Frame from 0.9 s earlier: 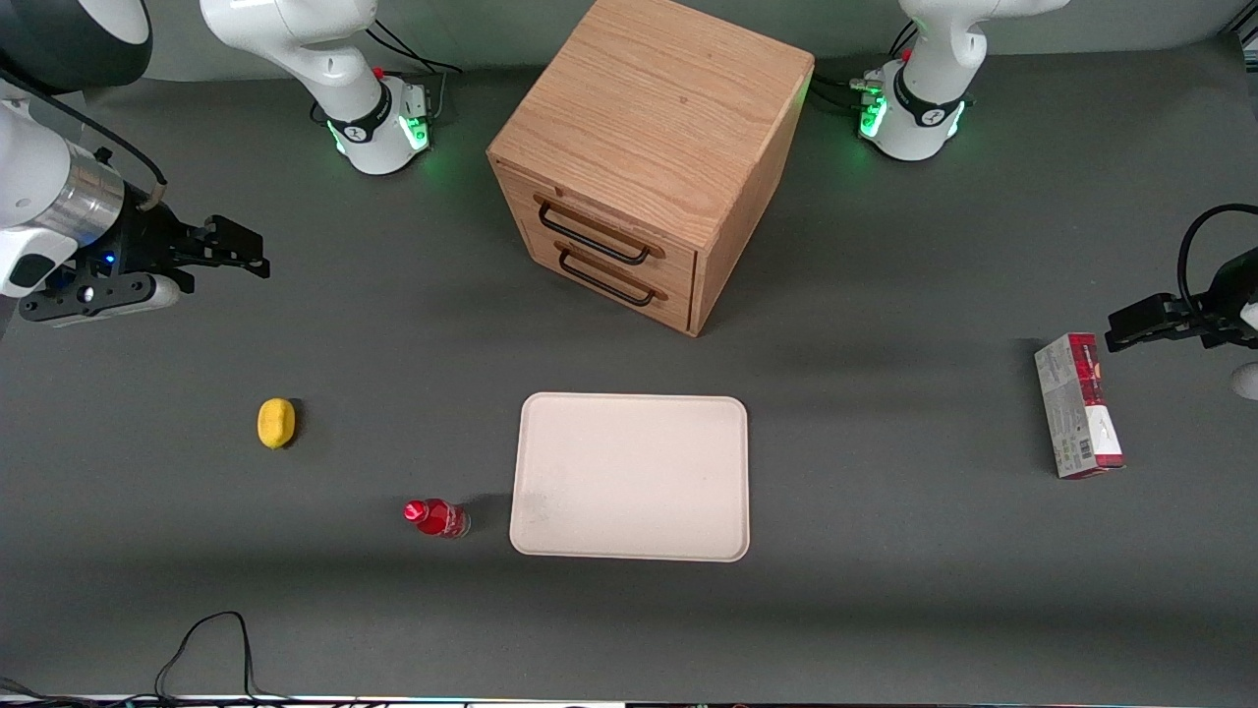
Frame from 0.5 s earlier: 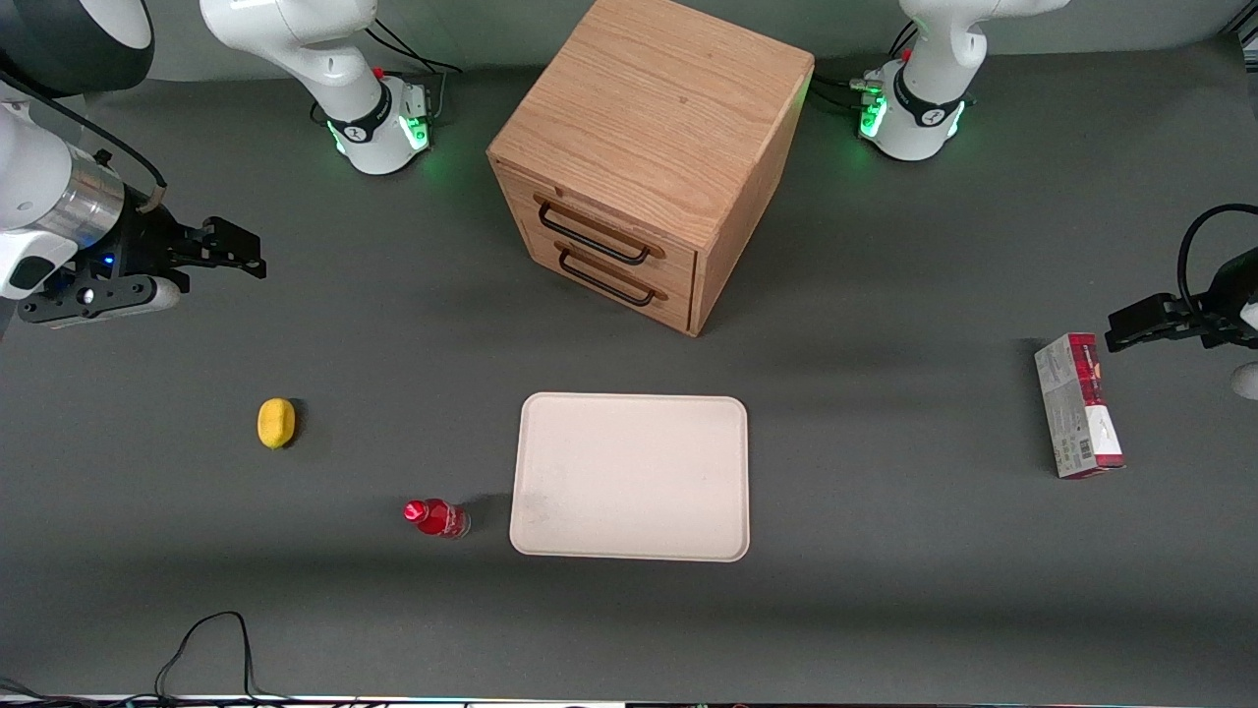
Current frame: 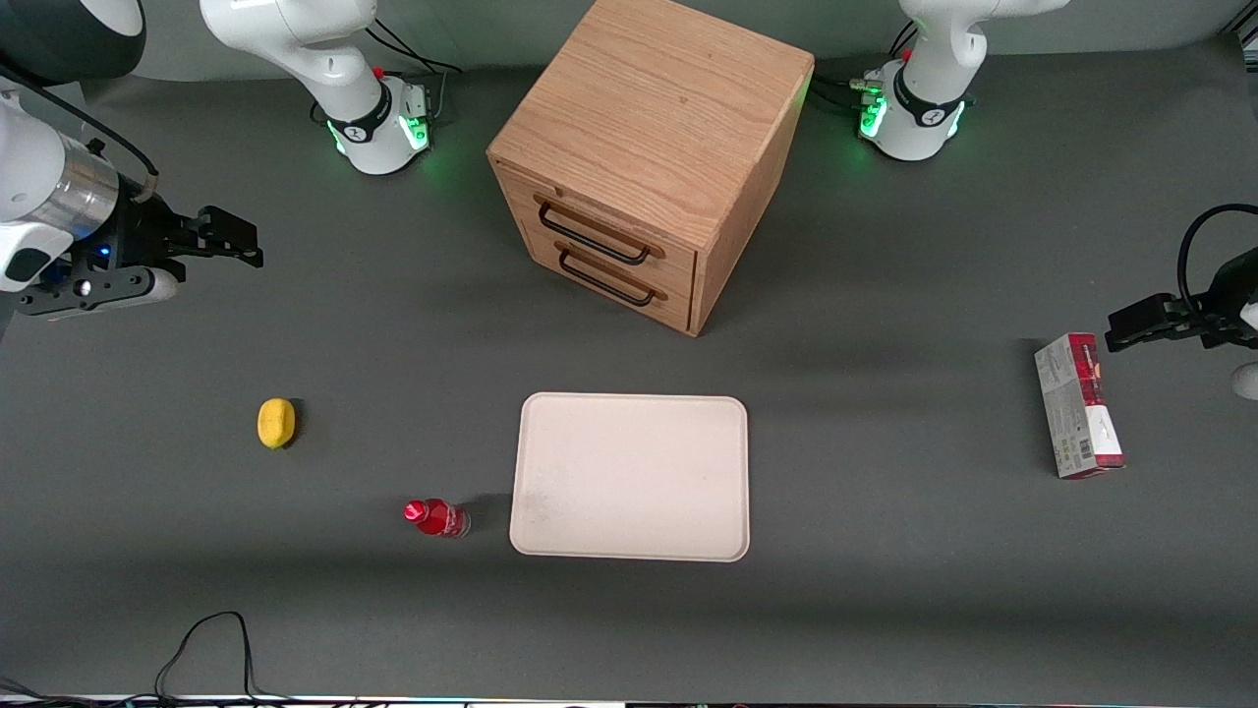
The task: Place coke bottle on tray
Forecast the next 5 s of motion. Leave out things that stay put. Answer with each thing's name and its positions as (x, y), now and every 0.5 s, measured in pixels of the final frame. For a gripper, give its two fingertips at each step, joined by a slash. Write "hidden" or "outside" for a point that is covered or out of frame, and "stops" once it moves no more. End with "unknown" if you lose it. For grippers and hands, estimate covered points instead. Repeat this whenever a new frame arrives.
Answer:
red coke bottle: (436, 517) (436, 517) (436, 517) (436, 517) (436, 518) (436, 519) (436, 519) (402, 483) (365, 427) (443, 457) (519, 503)
gripper: (188, 275)/(260, 262) (253, 371)/(326, 358) (344, 481)/(410, 475) (384, 501)/(447, 493) (389, 505)/(450, 498) (396, 510)/(443, 504) (411, 509)/(431, 506) (366, 472)/(388, 469) (298, 389)/(324, 387) (413, 439)/(435, 441) (498, 490)/(518, 493)

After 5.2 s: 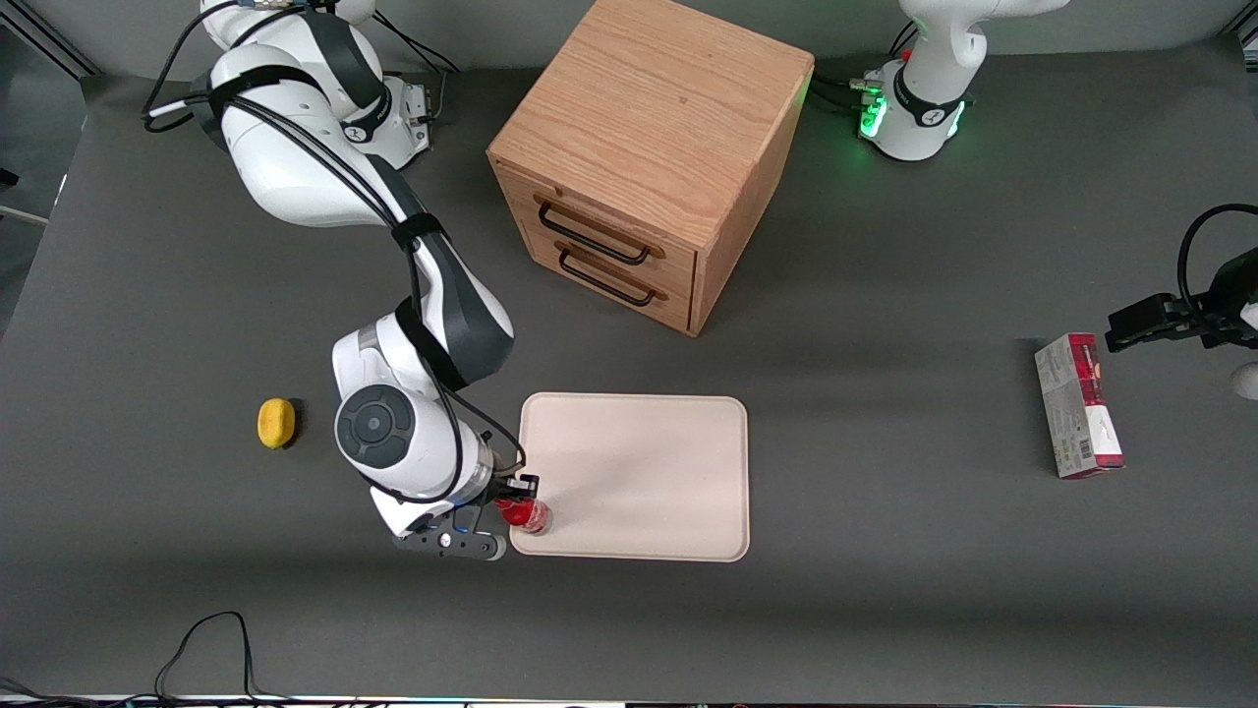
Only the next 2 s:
gripper: (500, 494)/(520, 496) (498, 493)/(529, 497) (474, 484)/(534, 489) (343, 432)/(411, 425) (223, 304)/(295, 292)

